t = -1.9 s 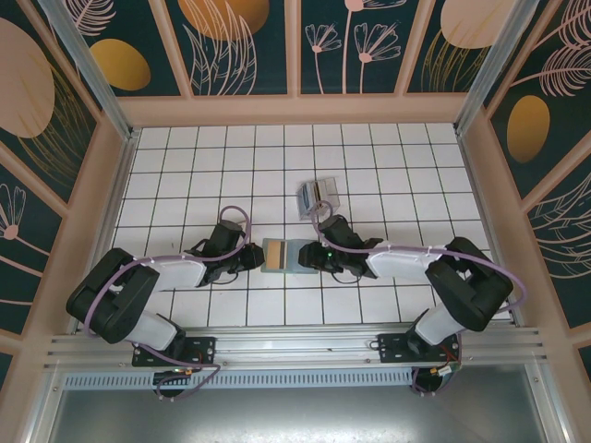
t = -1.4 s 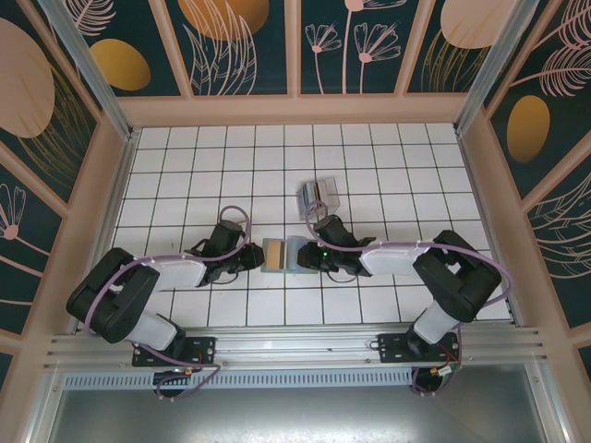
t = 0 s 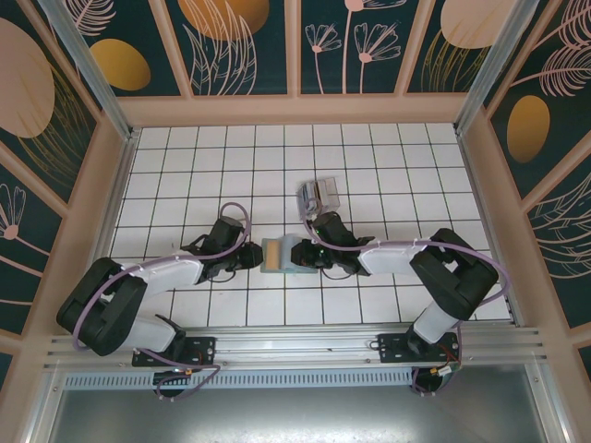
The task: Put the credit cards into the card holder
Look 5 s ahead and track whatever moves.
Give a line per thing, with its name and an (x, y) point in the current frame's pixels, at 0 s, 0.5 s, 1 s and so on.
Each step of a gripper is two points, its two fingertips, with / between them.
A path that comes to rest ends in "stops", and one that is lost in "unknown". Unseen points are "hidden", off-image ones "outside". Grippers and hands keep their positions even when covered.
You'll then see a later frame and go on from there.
robot's left gripper: (256, 256)/(262, 255) (268, 251)/(273, 251) (271, 255)/(275, 254) (271, 255)/(275, 254) (272, 257)/(275, 256) (273, 256)/(277, 256) (273, 256)/(277, 255) (273, 256)/(277, 255) (273, 256)/(276, 256) (272, 256)/(277, 255) (255, 247)/(270, 245)

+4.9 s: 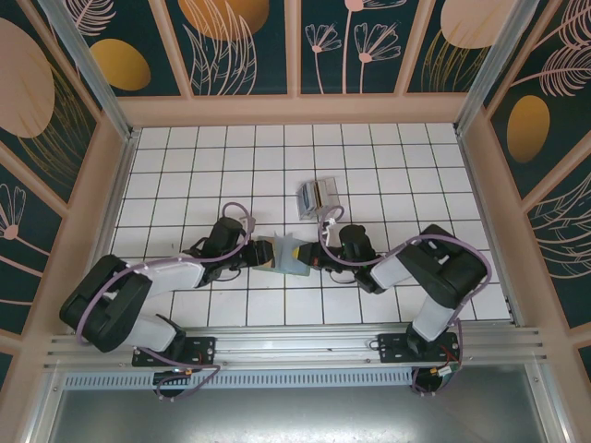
orange credit card: (319, 195) (319, 195) (319, 195) (319, 195) (319, 195) (319, 195) (320, 193) (312, 212) (295, 240) (287, 251) (289, 252)
robot's left gripper: (261, 252)/(272, 250) (251, 244)/(263, 243) (250, 252)/(263, 250) (236, 242)/(252, 240) (233, 248)/(249, 245) (233, 249)/(249, 247) (234, 252)/(250, 250) (236, 253)/(251, 250) (243, 255)/(258, 253) (248, 255)/(258, 254) (249, 255)/(255, 254)
robot's right gripper: (294, 253)/(294, 253) (305, 252)/(305, 253) (323, 202)/(336, 204) (322, 192)/(336, 194) (315, 191)/(327, 192) (315, 193)/(320, 193) (318, 194)/(318, 194) (331, 188)/(331, 188) (298, 243)/(298, 243) (295, 250)/(295, 251) (294, 252)/(294, 252)

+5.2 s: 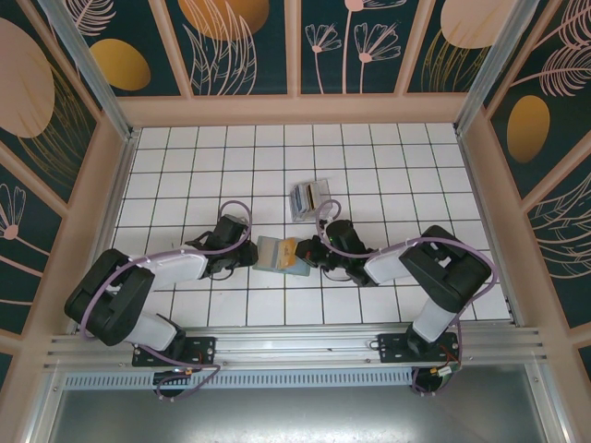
green card holder wallet: (283, 256) (283, 254) (284, 252) (284, 250) (285, 250) (288, 253) (289, 252) (297, 251) (308, 249) stops
orange credit card: (288, 253) (287, 251) (282, 250) (276, 250) (273, 250) (276, 252) (276, 252) (284, 250) (295, 248) stops
robot's right gripper: (294, 250)/(294, 250) (295, 250)/(295, 250) (288, 250)/(288, 250) (279, 249)/(279, 249) (277, 247)/(282, 250) (296, 247)/(307, 249) (308, 247)/(323, 247) (324, 242)/(336, 241) (343, 234)/(351, 235) (330, 239)/(347, 238) (331, 238)/(347, 237)

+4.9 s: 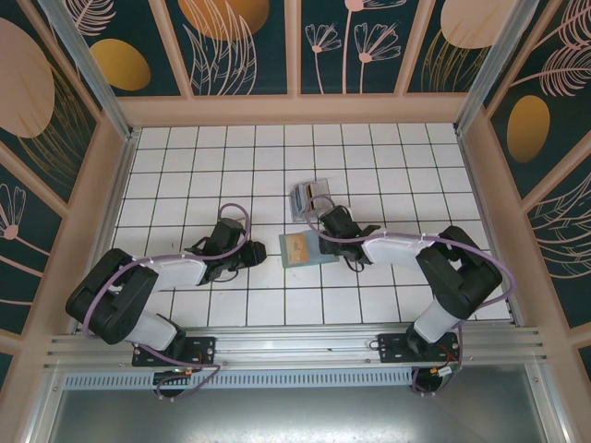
green card holder wallet: (309, 248) (312, 247) (311, 247) (304, 248) (286, 250) (274, 251) (272, 250) (272, 249) (272, 248) (280, 251) (284, 254)
orange credit card: (296, 248) (299, 247) (298, 247) (292, 246) (276, 245) (275, 248) (280, 252) (280, 252) (277, 247) hidden hidden
robot's left gripper: (257, 254)/(265, 253) (258, 254)/(265, 252) (261, 252)/(268, 250) (279, 250)/(284, 248) (279, 250)/(279, 250) (273, 252)/(277, 251) (238, 249)/(256, 244) (234, 254)/(250, 249) (259, 244)/(270, 242) (279, 256)/(287, 255) (281, 255)/(286, 254)
robot's right gripper: (327, 241)/(344, 240) (343, 233)/(352, 234) (343, 233)/(343, 234) (323, 243)/(324, 244) (313, 243)/(313, 243) (284, 253)/(284, 253) (296, 252)/(296, 252) (290, 251)/(291, 251) (281, 249)/(282, 249) (290, 253)/(290, 253) (300, 252)/(302, 252)

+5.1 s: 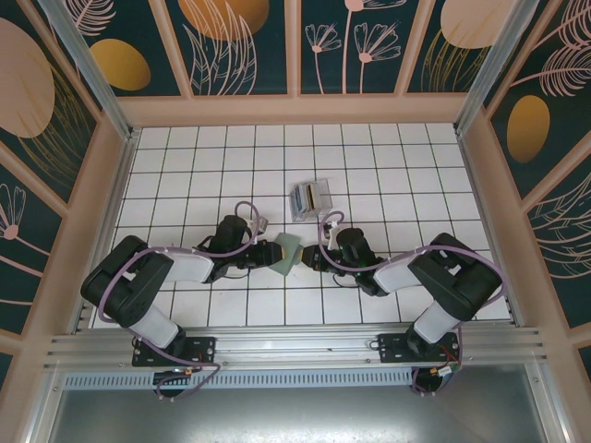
robot's left gripper: (280, 255)/(284, 254) (280, 255)/(284, 254) (280, 255)/(284, 254) (281, 255)/(287, 253) (254, 244)/(265, 242) (256, 249)/(266, 247) (257, 248)/(267, 246) (258, 248)/(267, 245) (259, 247)/(269, 245) (261, 246)/(269, 244) (264, 246)/(270, 244)
robot's right gripper: (301, 253)/(304, 253) (300, 252)/(303, 253) (301, 251)/(302, 251) (303, 252)/(303, 252) (296, 242)/(296, 242) (288, 243)/(288, 243) (284, 247)/(285, 247) stops

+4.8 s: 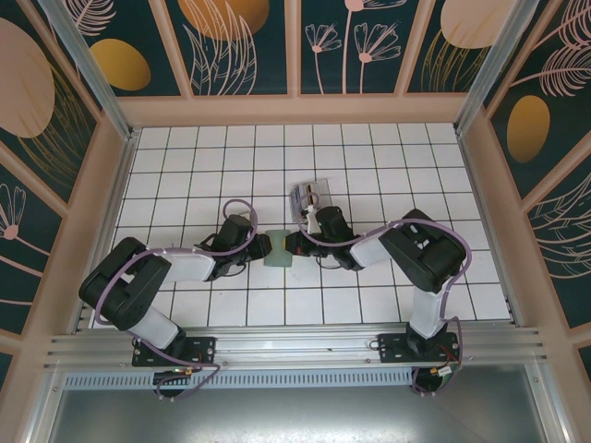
green card holder wallet: (278, 248) (280, 248) (280, 248) (281, 248) (281, 248) (281, 248) (282, 249) (285, 250) stops
robot's left gripper: (262, 246)/(269, 244) (267, 246)/(271, 244) (267, 246)/(271, 244) (268, 246)/(272, 245) (268, 246)/(272, 245) (268, 246)/(272, 245) (267, 249)/(271, 248) (219, 209)/(236, 205) (163, 220)/(199, 211) (159, 225)/(194, 221) (162, 204)/(196, 200)
robot's right gripper: (283, 243)/(284, 243) (281, 243)/(281, 243) (282, 243)/(282, 243) (285, 242)/(285, 242) (282, 242)/(282, 242) (282, 246)/(283, 246) (285, 248)/(288, 247) (307, 207)/(337, 199) (387, 218)/(424, 220) (417, 206)/(453, 212) (402, 211)/(434, 215)

